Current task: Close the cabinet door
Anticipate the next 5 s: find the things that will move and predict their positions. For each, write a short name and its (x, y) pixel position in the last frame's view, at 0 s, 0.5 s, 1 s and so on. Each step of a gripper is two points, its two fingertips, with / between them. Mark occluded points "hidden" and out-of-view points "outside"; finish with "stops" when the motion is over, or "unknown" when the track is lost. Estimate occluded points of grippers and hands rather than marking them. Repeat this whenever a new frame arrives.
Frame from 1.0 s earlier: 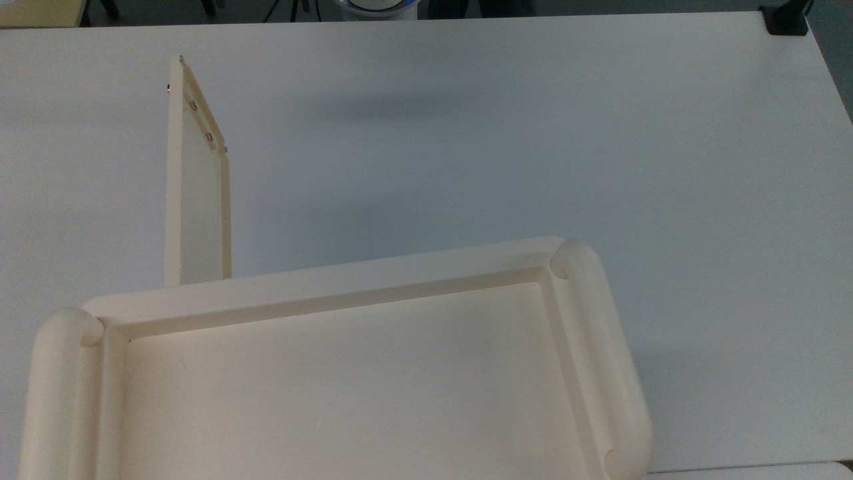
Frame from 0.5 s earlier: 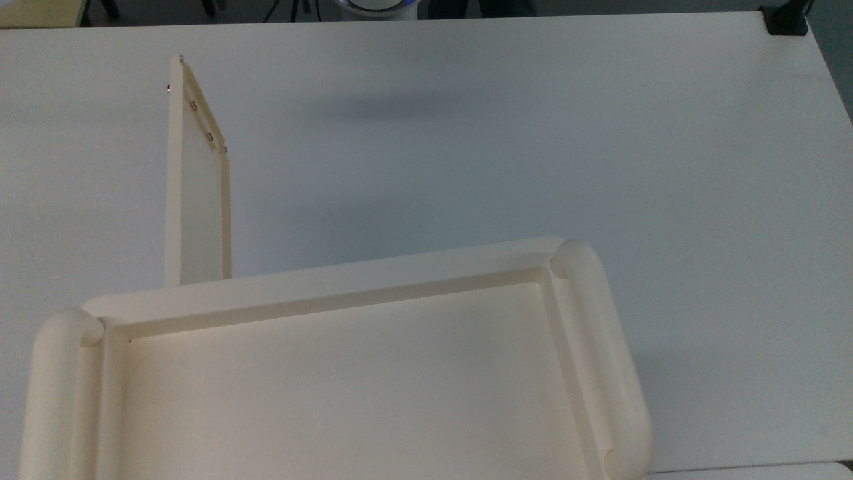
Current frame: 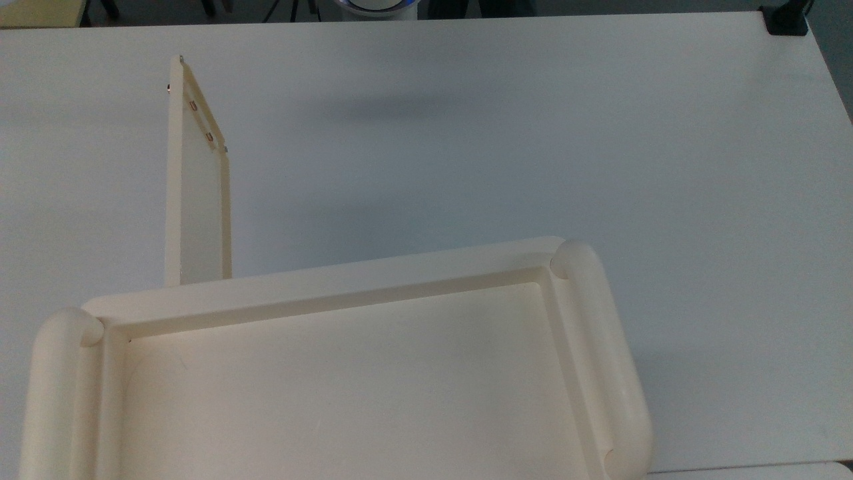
cream cabinet door: (200, 219) (200, 219) (200, 219) (200, 219) (200, 219) (200, 219) (242, 221) (310, 254) (337, 288) (341, 297) (343, 301)
gripper: (239, 17)/(315, 18) (251, 23)/(306, 22) (259, 28)/(285, 22) (192, 42)/(207, 37) (123, 92)/(127, 91) (124, 129)/(125, 129) (201, 154)/(202, 153) (288, 173)/(289, 173) (370, 209)/(371, 209) (412, 260)/(413, 260) (442, 282)/(443, 282)

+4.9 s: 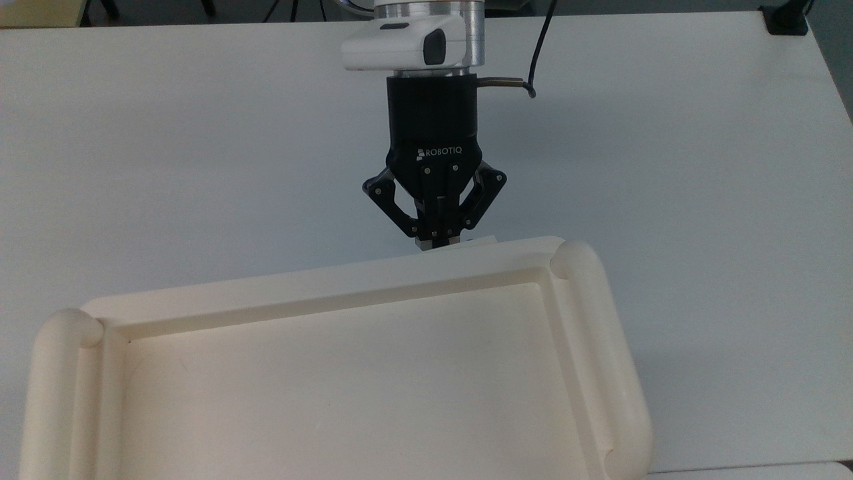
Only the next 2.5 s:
gripper: (439, 277)/(440, 277) (449, 305)/(450, 305) (449, 314)/(450, 314) (408, 271)/(408, 271) (364, 135)/(364, 135) (334, 70)/(346, 70)

